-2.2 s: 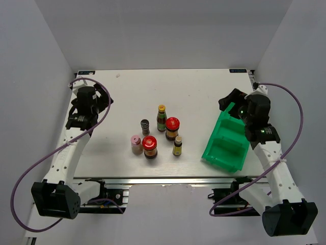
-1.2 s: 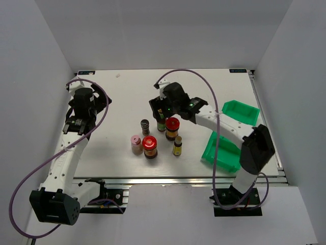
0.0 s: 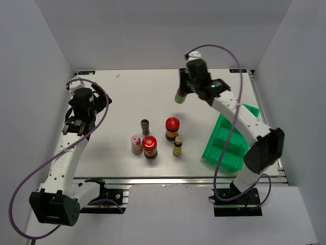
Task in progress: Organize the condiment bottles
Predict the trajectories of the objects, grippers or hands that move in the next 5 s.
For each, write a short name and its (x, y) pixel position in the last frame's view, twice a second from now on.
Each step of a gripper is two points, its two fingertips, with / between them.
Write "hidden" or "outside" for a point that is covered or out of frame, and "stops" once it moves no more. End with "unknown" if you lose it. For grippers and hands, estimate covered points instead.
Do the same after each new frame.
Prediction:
yellow-capped sauce bottle with green label: (182, 91) (240, 98) (247, 108) (251, 111) (253, 112) (253, 112) (253, 112) (253, 112) (253, 112) (253, 112) hidden
small bottle with yellow label: (177, 146) (177, 146) (177, 146) (177, 146) (177, 146) (177, 146) (177, 146) (178, 145) (180, 145) (215, 109) (234, 107)
robot's left gripper: (92, 105)/(106, 95) (95, 105)/(110, 96) (97, 106)/(111, 98) (97, 106)/(111, 98) (97, 106)/(111, 98) (98, 106)/(112, 98) (99, 108)/(113, 99) (100, 109)/(114, 101) stops
robot's right gripper: (181, 86)/(189, 84) (243, 89)/(252, 91) (250, 98)/(258, 101) (252, 106)/(259, 109) (248, 102)/(263, 110) (235, 88)/(253, 93) (176, 135)/(190, 127) (172, 147)/(183, 138) (177, 142)/(182, 139) (215, 106)/(221, 106) (236, 101)/(242, 103)

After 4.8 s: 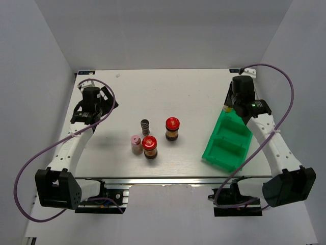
small bottle with yellow label: (230, 104) (238, 110) (239, 111) (239, 112) (238, 112) (238, 112) (238, 112) (238, 112) hidden hidden (238, 112)
red-lidded dark sauce jar: (172, 129) (172, 129) (172, 129) (172, 129) (172, 129) (172, 129) (172, 129) (181, 125) (207, 126) (240, 130) (243, 133)
robot's right gripper: (229, 99)/(236, 100) (238, 104)/(244, 106) (237, 108)/(243, 110) (234, 106)/(246, 110) (225, 93)/(240, 96) (167, 121)/(179, 112) (166, 128)/(178, 120) (172, 129)/(183, 123) (216, 112)/(231, 113) (237, 121)/(251, 126) (240, 129)/(253, 135)

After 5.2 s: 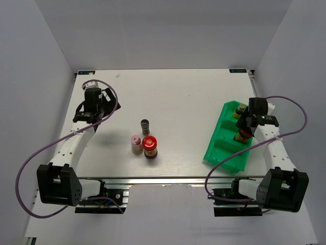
red-lidded chili sauce jar: (150, 147) (150, 147) (150, 147) (149, 147) (147, 146) (146, 144) (147, 144) (158, 143) (207, 121) (230, 126) (230, 129)
robot's right gripper: (241, 127)/(254, 134) (243, 118)/(259, 127) (192, 121)/(207, 116) (156, 143)/(166, 130) (149, 148)/(157, 134) (144, 149)/(152, 136) (141, 146)/(148, 136) (153, 145)/(162, 135) (204, 117)/(219, 116) (226, 121)/(241, 124) (225, 125)/(239, 129)

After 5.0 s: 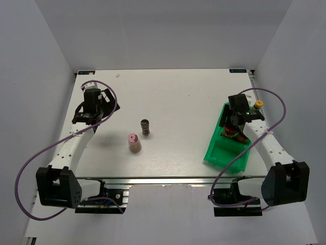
pink-capped spice shaker: (134, 143) (134, 143) (134, 143) (134, 142) (145, 143) (177, 144) (224, 148) (234, 155) stops
robot's left gripper: (102, 112)/(116, 104) (103, 113)/(117, 105) (102, 117)/(115, 107) (100, 118)/(113, 107) (100, 117)/(112, 106) (107, 111)/(120, 102) (109, 110)/(122, 102) (110, 110)/(123, 101) (110, 111)/(123, 103) (113, 111)/(126, 103) (133, 118)/(147, 112)
robot's right gripper: (224, 125)/(239, 129) (219, 110)/(237, 113) (149, 139)/(159, 126) (127, 144)/(136, 132) (130, 142)/(136, 135) (177, 135)/(186, 131) (227, 145)/(237, 149) (235, 147)/(245, 153) (237, 147)/(245, 153) (234, 136)/(249, 146) (233, 128)/(250, 136)

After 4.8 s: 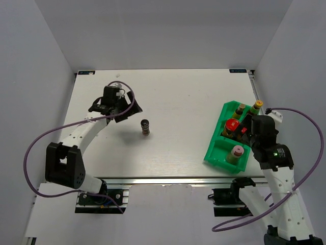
small black-capped pepper shaker: (145, 127) (145, 127) (145, 127) (150, 128) (188, 122) (210, 138) (222, 148) (221, 151) (223, 150) stops
robot's left gripper: (128, 117)/(141, 110) (138, 124)/(150, 120) (140, 125)/(150, 123) (146, 125)/(154, 125) (185, 118)/(193, 120) (208, 134)/(216, 139) (218, 143)/(225, 148) (219, 145)/(226, 150) (220, 144)/(228, 150) (218, 143)/(231, 153) (218, 144)/(230, 156)
robot's right gripper: (237, 130)/(254, 139) (230, 126)/(247, 133) (229, 126)/(246, 132) (228, 126)/(245, 132) (233, 124)/(250, 131) (262, 120)/(277, 134) (261, 121)/(276, 135) (260, 121)/(275, 135) stops

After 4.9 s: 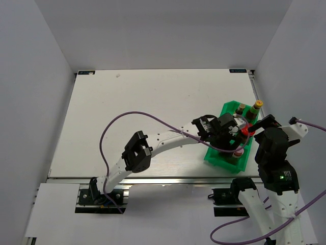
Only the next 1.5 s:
robot's left gripper: (218, 145)/(231, 156) (175, 121)/(191, 127) (105, 111)/(120, 102) (102, 111)/(117, 101)
robot's right gripper: (259, 121)/(275, 135) (246, 117)/(262, 128) (221, 109)/(237, 115) (216, 106)/(231, 110)

